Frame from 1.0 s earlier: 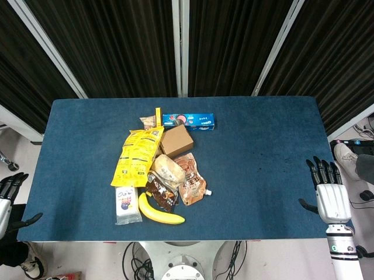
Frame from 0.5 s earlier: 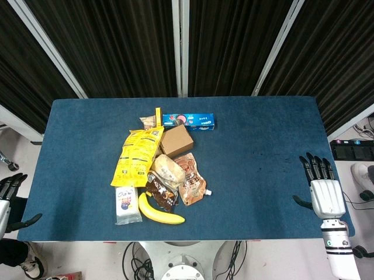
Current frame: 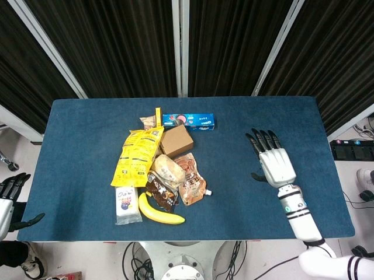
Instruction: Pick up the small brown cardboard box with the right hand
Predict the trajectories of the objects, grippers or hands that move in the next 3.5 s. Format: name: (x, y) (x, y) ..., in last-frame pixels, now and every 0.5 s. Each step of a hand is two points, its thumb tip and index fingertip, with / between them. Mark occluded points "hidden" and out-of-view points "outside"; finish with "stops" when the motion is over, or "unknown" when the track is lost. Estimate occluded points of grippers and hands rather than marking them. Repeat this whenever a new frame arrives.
small brown cardboard box: (176, 141) (176, 141) (176, 141) (176, 142) (176, 142) (177, 140) (180, 128) (200, 123)
left robot hand: (44, 214)/(30, 174) (39, 216)/(23, 178) (37, 216)/(20, 177) stops
right robot hand: (252, 174)/(247, 134) (203, 155)/(190, 119) (188, 155)/(175, 123) (183, 156)/(170, 125) (183, 155)/(171, 125) (186, 152)/(177, 122) (190, 141)/(184, 109) (205, 139)/(207, 103)

